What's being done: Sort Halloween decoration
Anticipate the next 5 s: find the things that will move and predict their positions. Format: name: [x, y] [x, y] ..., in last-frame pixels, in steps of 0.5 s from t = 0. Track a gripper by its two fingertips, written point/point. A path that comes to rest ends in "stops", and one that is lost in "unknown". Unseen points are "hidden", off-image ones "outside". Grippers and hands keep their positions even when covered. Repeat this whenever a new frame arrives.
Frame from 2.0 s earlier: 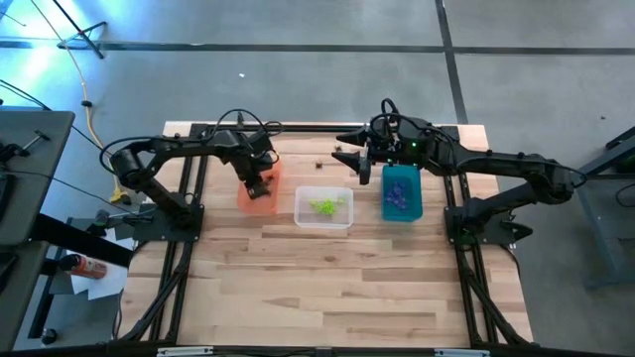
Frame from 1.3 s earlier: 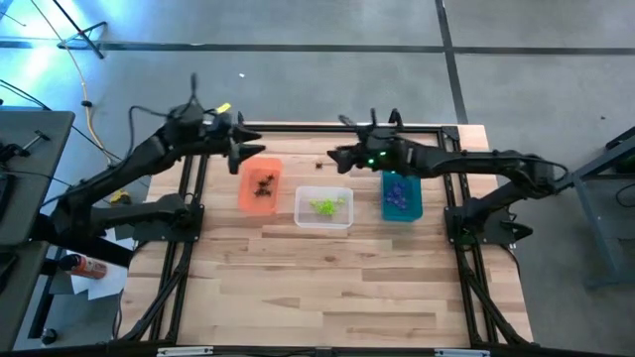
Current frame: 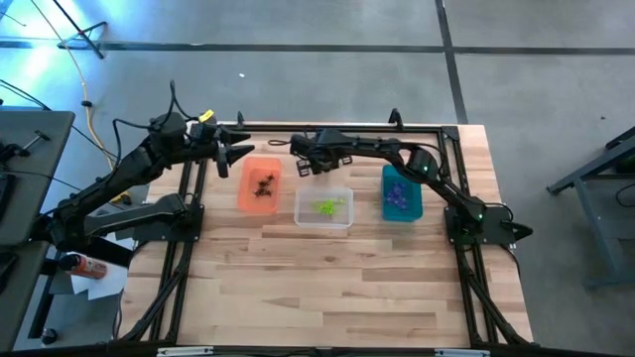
black toy spider: hidden hidden hidden [338, 149] [338, 149] [338, 149] [342, 152] [353, 162] [361, 167] [327, 174] [318, 176]
robot's left gripper: [250, 137]/[254, 146] [249, 136]/[252, 146] [249, 136]/[252, 146] [248, 136]/[252, 145] [247, 134]/[251, 143] [247, 134]/[251, 143] [246, 134]/[250, 143] [245, 133]/[249, 142] [272, 141]/[273, 152] [305, 169]/[304, 183] [313, 162]/[313, 176]
robot's right gripper: [321, 167]/[327, 166] [329, 171]/[329, 171] [329, 159]/[329, 159] [340, 140]/[340, 140] [336, 146]/[344, 143] [340, 151]/[344, 149] [349, 145]/[349, 145] [357, 157]/[357, 157] [367, 173]/[367, 173] [331, 175]/[331, 175] [322, 178]/[322, 178]

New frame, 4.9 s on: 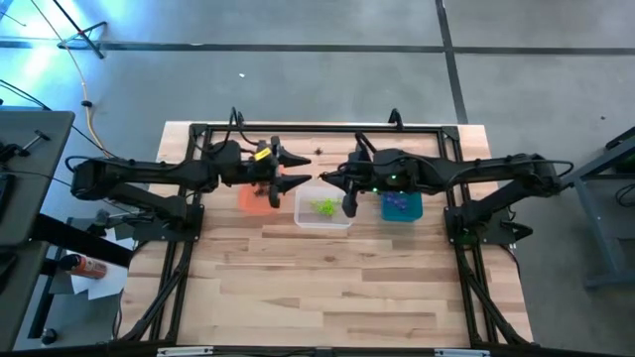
black toy spider: [319, 177] [316, 175] [317, 175] [318, 172] [303, 162] [266, 167] [269, 182] [267, 185] stops
robot's left gripper: [310, 163]/[311, 176] [317, 169]/[317, 184] [318, 166]/[319, 180] [320, 171]/[320, 172] [303, 163]/[303, 163] [262, 169]/[262, 169] [269, 186]/[269, 186] [270, 186]/[270, 186] [269, 183]/[269, 187] [266, 173]/[265, 185] [279, 149]/[281, 161]
robot's right gripper: [325, 178]/[325, 178] [320, 176]/[320, 176] [320, 176]/[320, 176] [320, 176]/[320, 176] [337, 181]/[341, 169] [358, 177]/[367, 162] [359, 172]/[369, 158] [358, 172]/[369, 158] [358, 171]/[369, 158] [358, 172]/[369, 158] [354, 166]/[363, 152]

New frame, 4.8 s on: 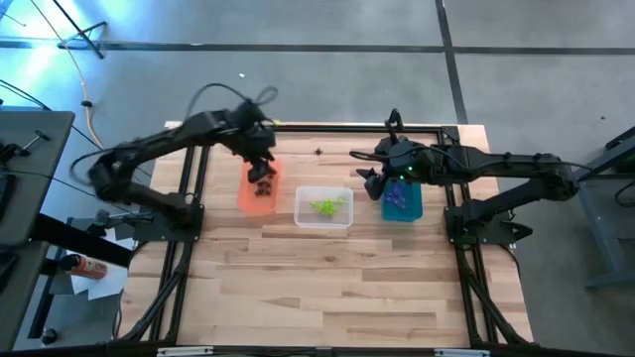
robot's left gripper: [273, 163]/[274, 175] [276, 142]/[278, 155] [276, 140]/[278, 153] [275, 139]/[278, 153] stops
robot's right gripper: [358, 171]/[368, 157] [345, 162]/[352, 147] [340, 157]/[349, 146] [320, 151]/[334, 146] [311, 150]/[326, 148] [322, 153]/[328, 153] [317, 147]/[321, 146] [318, 150]/[318, 150] [320, 152]/[320, 152] [314, 147]/[314, 147] [299, 141]/[299, 141]

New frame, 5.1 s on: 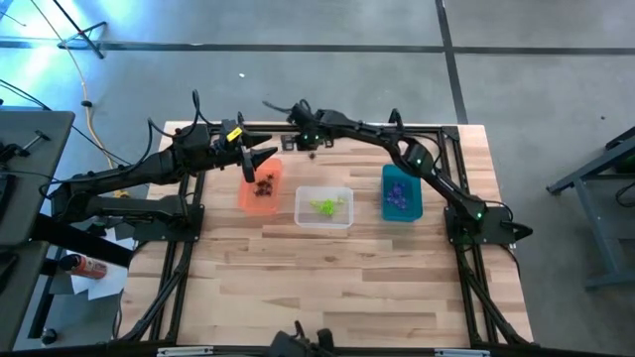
black toy spider: [312, 156] [312, 156] [312, 156] [312, 156] [312, 156] [310, 161] [306, 169] [303, 178] stops
robot's left gripper: [272, 137]/[277, 148] [272, 143]/[277, 153] [295, 152]/[299, 160] [318, 156]/[318, 157] [311, 153]/[311, 153] [309, 156]/[309, 156] [300, 171]/[300, 171] [298, 175]/[298, 175] [300, 170]/[300, 171] [303, 167]/[302, 176] [305, 172]/[302, 180]
robot's right gripper: [299, 146]/[299, 146] [329, 141]/[329, 141] [369, 152]/[369, 152] [369, 176]/[369, 176] [364, 176]/[364, 176] [363, 173]/[363, 173] [363, 173]/[363, 173] [363, 171]/[363, 171] [364, 169]/[364, 169] stops

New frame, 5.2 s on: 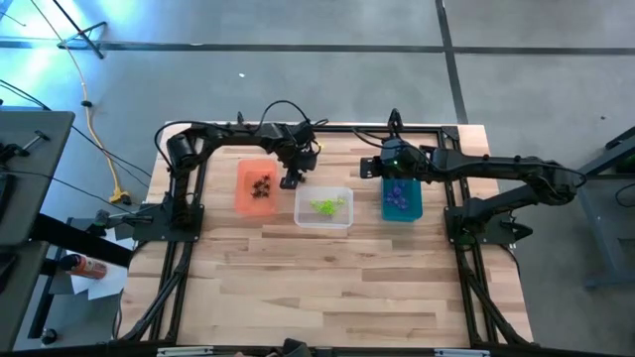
black toy spider: [303, 179] [303, 178] [301, 166] [299, 154] [292, 154] [268, 173] [258, 184] [264, 185] [265, 181] stops
robot's left gripper: [305, 174]/[302, 182] [303, 177]/[303, 178] [303, 163]/[303, 163] [302, 137]/[302, 137] [285, 155]/[285, 155] [268, 167]/[268, 167] [254, 190]/[254, 190] [253, 195]/[253, 195] [251, 190]/[253, 195] [277, 161]/[278, 164] [279, 156]/[279, 156]
robot's right gripper: [365, 164]/[365, 164] [366, 163]/[366, 163] [365, 164]/[365, 164] [350, 150]/[350, 150] [337, 162]/[337, 162] [337, 160]/[337, 160] [338, 153]/[338, 153] [339, 151]/[339, 151] [339, 150]/[339, 150] [350, 150]/[350, 150] [366, 162]/[366, 162]

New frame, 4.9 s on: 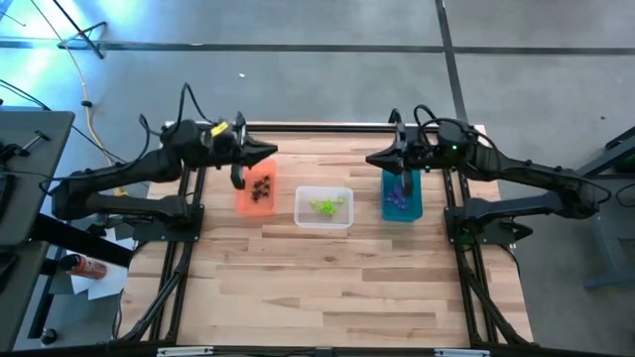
robot's left gripper: [277, 147]/[277, 148] [269, 170]/[269, 170] [264, 190]/[264, 190] [242, 191]/[242, 191] [244, 193]/[244, 193] [248, 201]/[248, 201] [248, 201]/[248, 201] [248, 201]/[248, 201] [247, 204]/[247, 204] stops
robot's right gripper: [366, 159]/[366, 159] [365, 178]/[365, 177] [365, 171]/[365, 171] [365, 175]/[365, 175] [385, 191]/[385, 191] [398, 200]/[398, 200] [398, 206]/[398, 206] [392, 204]/[392, 204] [396, 201]/[396, 201] [400, 207]/[400, 207] [398, 209]/[398, 209]

